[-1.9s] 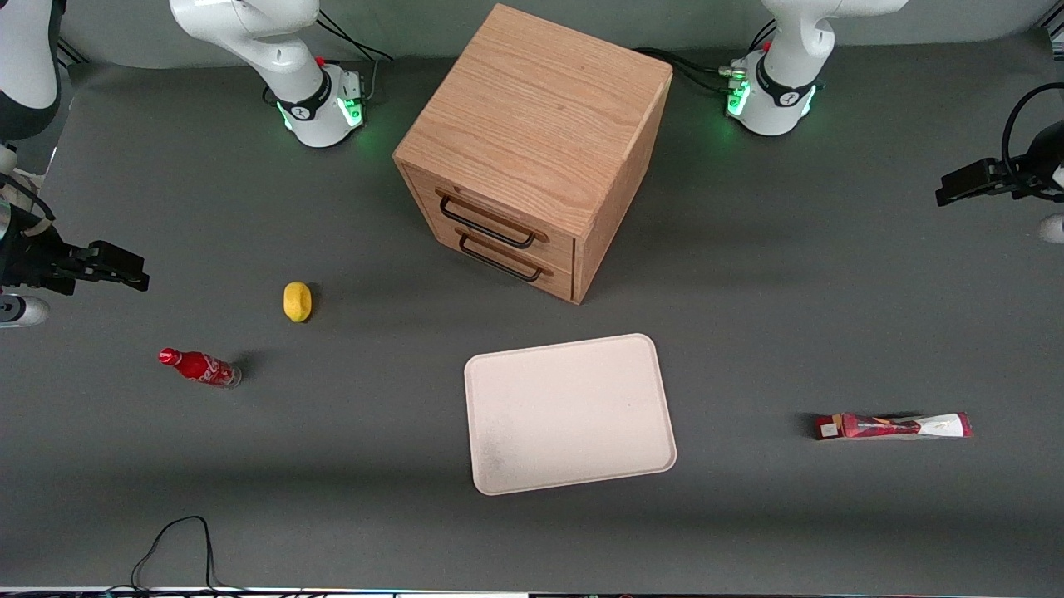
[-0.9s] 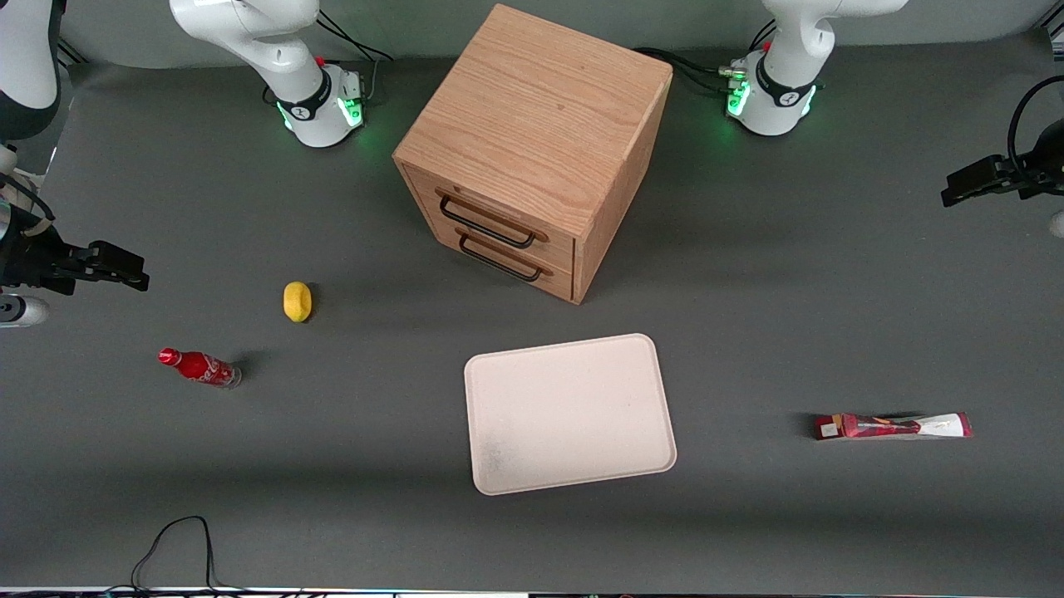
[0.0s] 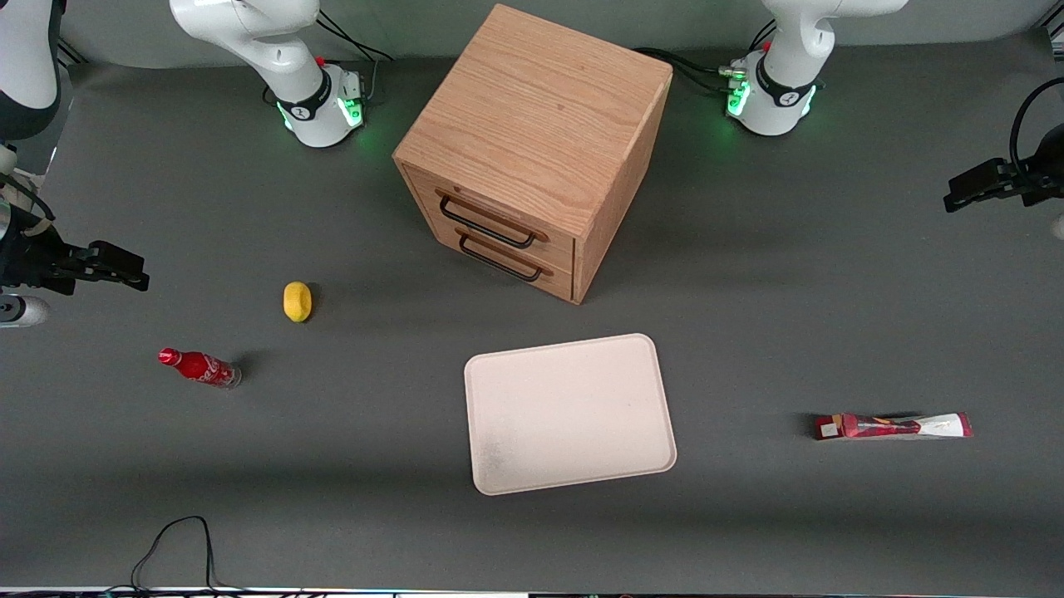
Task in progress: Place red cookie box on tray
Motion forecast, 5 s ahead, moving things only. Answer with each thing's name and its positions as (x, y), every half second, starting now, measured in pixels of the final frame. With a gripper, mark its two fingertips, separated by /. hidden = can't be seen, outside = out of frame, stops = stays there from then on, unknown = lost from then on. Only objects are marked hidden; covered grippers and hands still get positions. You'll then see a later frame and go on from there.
red cookie box: (893, 427) (893, 427) (893, 427) (893, 427) (893, 427) (893, 427) (893, 427) (893, 427) (894, 429) (897, 434) (924, 421)
gripper: (948, 206)/(1020, 201) (947, 217)/(1020, 220) (962, 256)/(1036, 281) (969, 330)/(1018, 382) (951, 364)/(981, 418) (921, 395)/(938, 448) (902, 409)/(916, 460) (892, 413)/(905, 460) (893, 428)/(897, 442) (895, 434)/(895, 437) (925, 422)/(926, 424)

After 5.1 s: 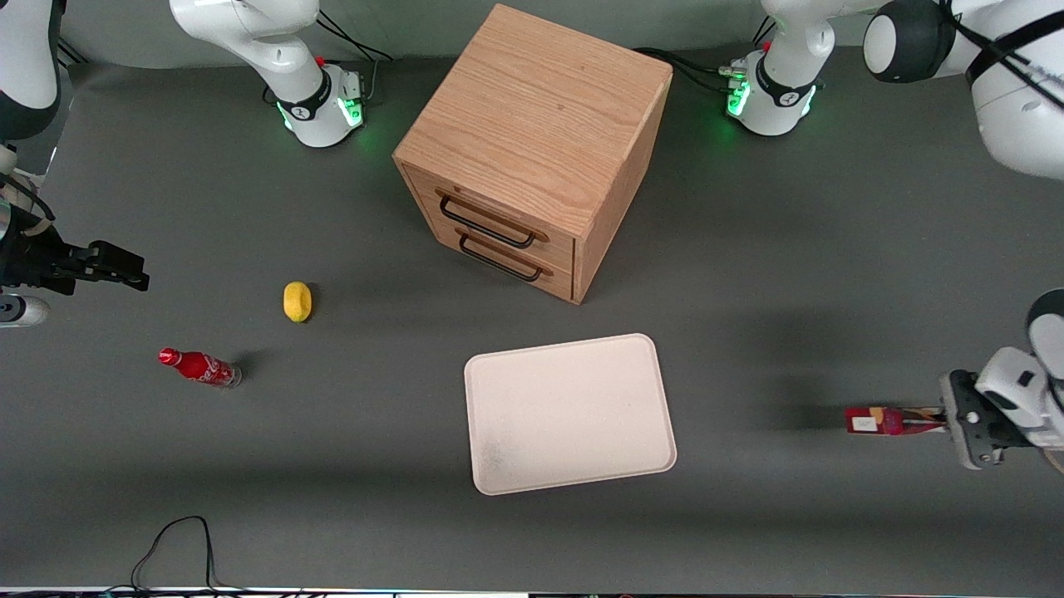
red cookie box: (929, 419) (981, 394) (924, 388) (771, 393) (673, 412) (665, 419) (663, 421) (658, 421) (651, 419) stops
gripper: (936, 417)/(936, 420) (998, 390)/(999, 393) (945, 382)/(947, 384) (768, 377)/(771, 379) (667, 408)/(670, 408) (663, 417)/(665, 417) (664, 417)/(666, 417) (648, 413)/(651, 413) (646, 415)/(649, 415) (629, 418)/(667, 410) (641, 423)/(688, 413)

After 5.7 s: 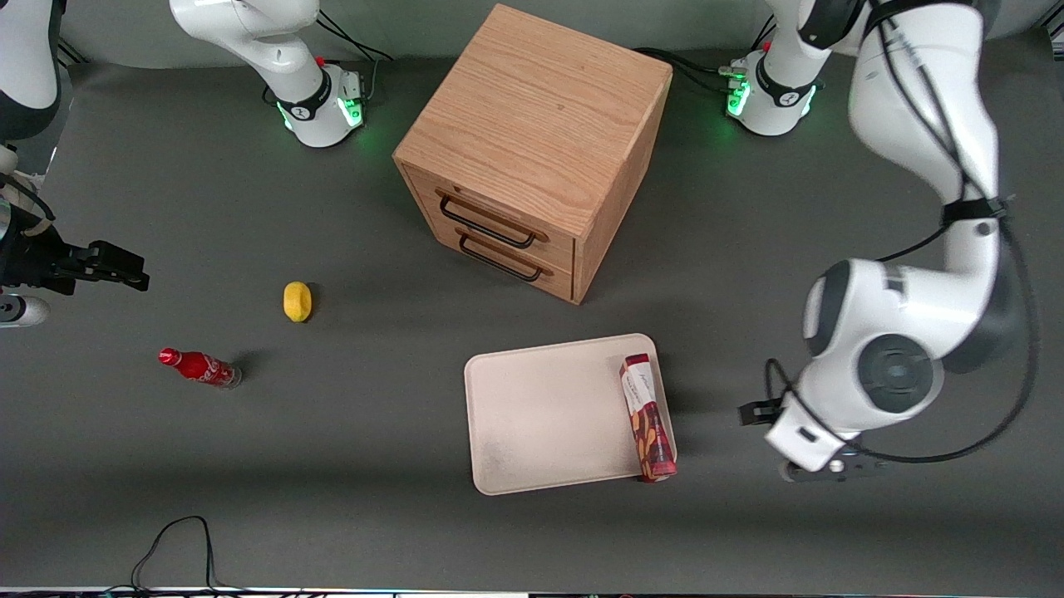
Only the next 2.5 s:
gripper: (754, 418)/(811, 412) (876, 395)/(943, 392) (919, 343)/(984, 340) (921, 311)/(988, 308) (930, 284)/(1000, 280) unknown

